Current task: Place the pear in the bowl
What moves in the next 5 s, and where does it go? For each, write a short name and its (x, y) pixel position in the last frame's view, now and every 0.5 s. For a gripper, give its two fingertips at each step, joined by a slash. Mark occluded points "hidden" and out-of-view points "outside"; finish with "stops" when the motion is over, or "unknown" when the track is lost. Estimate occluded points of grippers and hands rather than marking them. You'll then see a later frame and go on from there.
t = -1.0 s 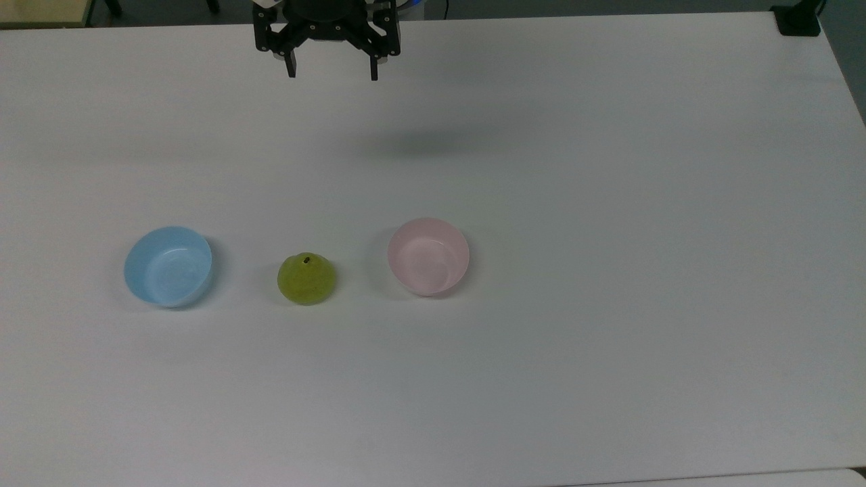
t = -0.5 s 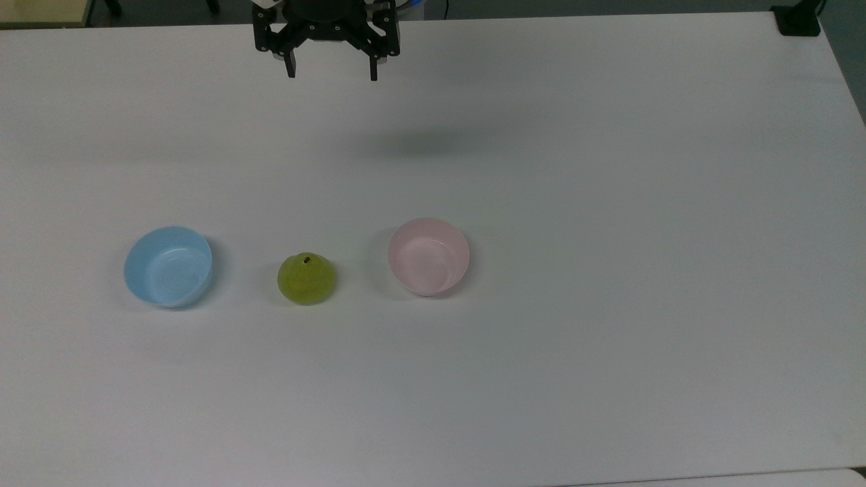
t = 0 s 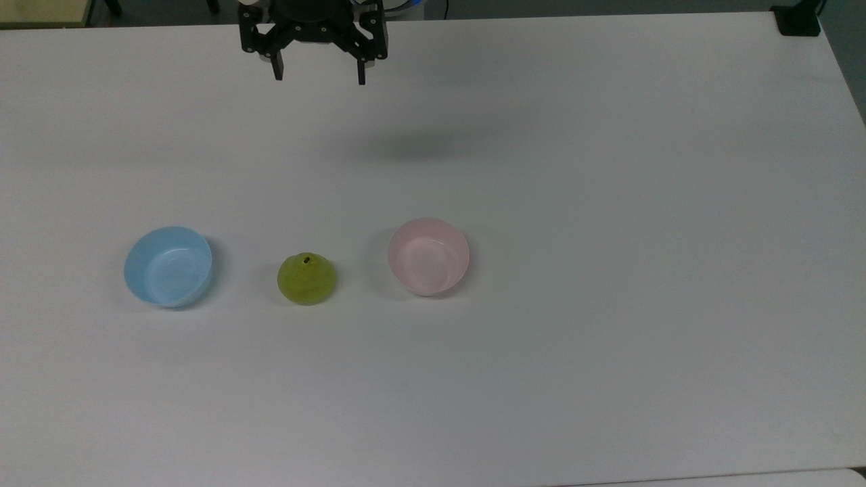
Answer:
green pear: (307, 279) (307, 279) (307, 279) (307, 279) (309, 279) (307, 278) (290, 230) (349, 196) (406, 207) (419, 231) (428, 249)
gripper: (283, 76)/(358, 79) (263, 147)/(336, 152) (269, 232)/(335, 238) (284, 259)/(346, 262) (287, 270)/(347, 272) (289, 273)/(339, 275) (267, 228)/(322, 232) (321, 193)/(380, 195) (382, 200)/(438, 203) (398, 223)/(449, 225) (411, 244)/(461, 246)

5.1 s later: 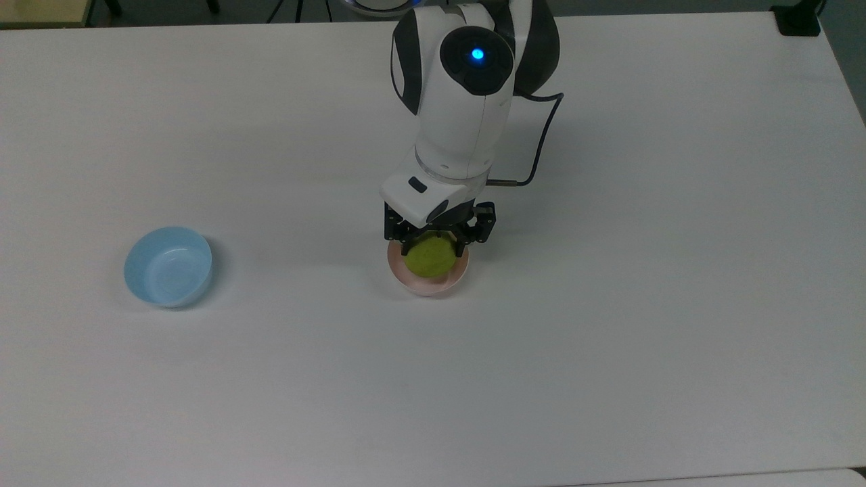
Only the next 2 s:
gripper: (411, 245)/(460, 246) (400, 245)/(460, 247) (372, 222)/(437, 228) (329, 121)/(401, 133) (290, 71)/(364, 80)

